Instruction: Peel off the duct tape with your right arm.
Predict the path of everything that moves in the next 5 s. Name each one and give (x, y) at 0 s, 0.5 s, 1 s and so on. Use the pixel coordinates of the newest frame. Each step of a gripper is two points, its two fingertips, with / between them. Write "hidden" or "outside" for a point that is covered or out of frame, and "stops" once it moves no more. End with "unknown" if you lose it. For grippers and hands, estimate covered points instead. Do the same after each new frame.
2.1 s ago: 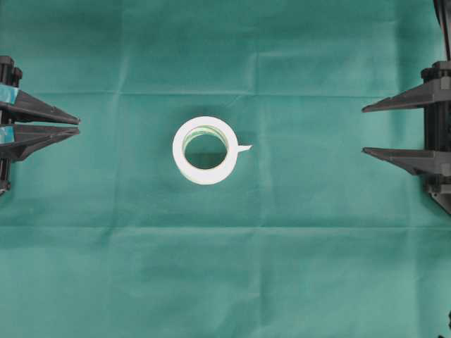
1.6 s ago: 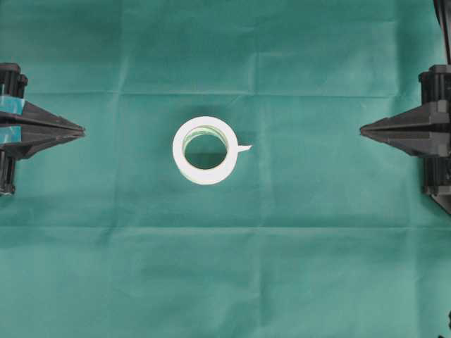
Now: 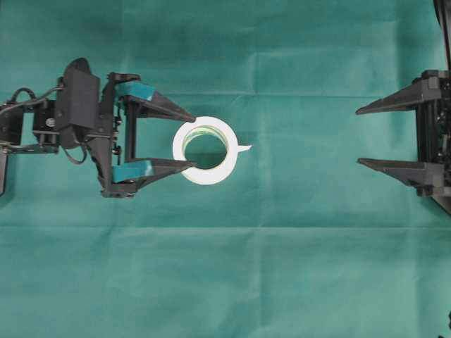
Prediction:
white duct tape roll: (205, 150) (205, 150) (205, 150) (205, 150) (205, 150) (205, 150) (201, 150) (190, 149) (195, 142) (201, 138) (208, 148)
robot's left gripper: (196, 117)/(195, 171) (202, 127)/(201, 178) (207, 138)/(207, 186) (209, 147)/(209, 191) (209, 153)/(209, 195) (209, 154)/(209, 195) (209, 160)/(209, 188) (203, 170)/(203, 180) (203, 165)/(203, 176) (212, 162)/(211, 174) (219, 176)/(215, 189)
robot's right gripper: (363, 165)/(358, 115) (363, 165)/(358, 115) (363, 165)/(358, 115) (363, 165)/(358, 115) (363, 165)/(358, 115) (362, 165)/(357, 116) (362, 165)/(357, 116) (362, 165)/(357, 115) (362, 165)/(357, 116) (358, 167)/(353, 119) (349, 170)/(344, 123)

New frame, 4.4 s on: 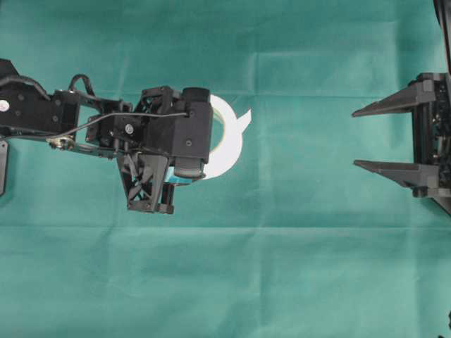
white duct tape roll: (200, 137) (207, 146) (214, 156) stops
robot's left gripper: (210, 163)/(208, 175) (218, 168)/(215, 181) (215, 190)/(209, 203) (212, 191)/(206, 203) (209, 191)/(203, 203) (209, 191)/(203, 203) (209, 192)/(203, 204) (209, 192)/(203, 204) (207, 180)/(202, 192) (205, 177)/(200, 188) (205, 176)/(199, 188)
robot's right gripper: (359, 166)/(354, 117) (351, 169)/(346, 122) (339, 171)/(335, 124) (318, 180)/(312, 132) (278, 184)/(273, 136) (263, 190)/(257, 144) (261, 173)/(261, 172) (261, 174)/(261, 173) (263, 175)/(263, 175) (264, 181)/(264, 181) (261, 185)/(261, 185)

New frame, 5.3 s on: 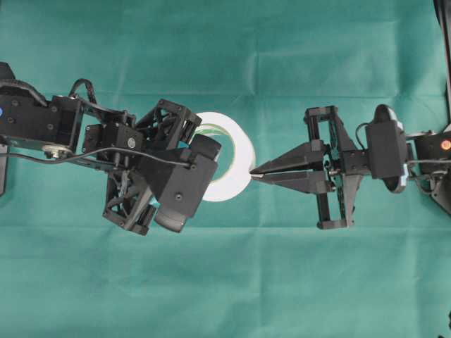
white duct tape roll: (211, 156) (210, 158) (213, 156) (213, 154) (210, 154) (210, 153) (210, 143) (209, 144) (206, 130) stops
robot's left gripper: (204, 176)/(199, 188) (201, 177)/(196, 188) (201, 175)/(196, 187) (201, 174)/(197, 185) (200, 173)/(195, 185) (198, 170)/(193, 181) (198, 160)/(194, 171) (197, 160)/(193, 171) (198, 150)/(195, 162) stops
robot's right gripper: (257, 189)/(257, 189) (258, 191)/(258, 191) (264, 190)/(263, 190) (264, 192)/(264, 192) (255, 194)/(255, 193) (250, 195)/(250, 194) (241, 213)/(241, 212) (239, 216)/(239, 216) (236, 231)/(235, 231) (233, 234)/(233, 234) (226, 241)/(226, 241)

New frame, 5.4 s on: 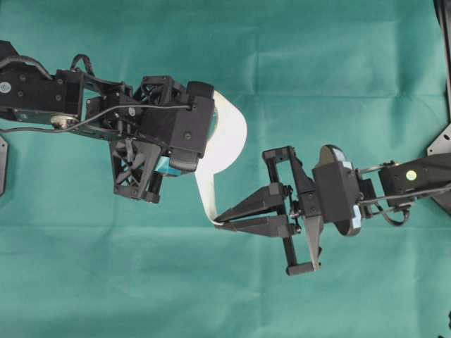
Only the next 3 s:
white duct tape roll: (204, 130) (198, 130) (198, 131) (195, 137) (192, 141) (187, 139) (182, 138)
robot's left gripper: (194, 146)/(192, 158) (194, 142)/(193, 153) (194, 142)/(192, 153) (190, 152)/(189, 163) (187, 154)/(185, 166) (182, 153)/(180, 164) (180, 155)/(179, 166)
robot's right gripper: (222, 244)/(222, 244) (224, 253)/(223, 253) (223, 253)/(223, 252) (225, 257)/(225, 257) (225, 257)/(225, 256) (241, 297)/(228, 263) (250, 293)/(237, 259)

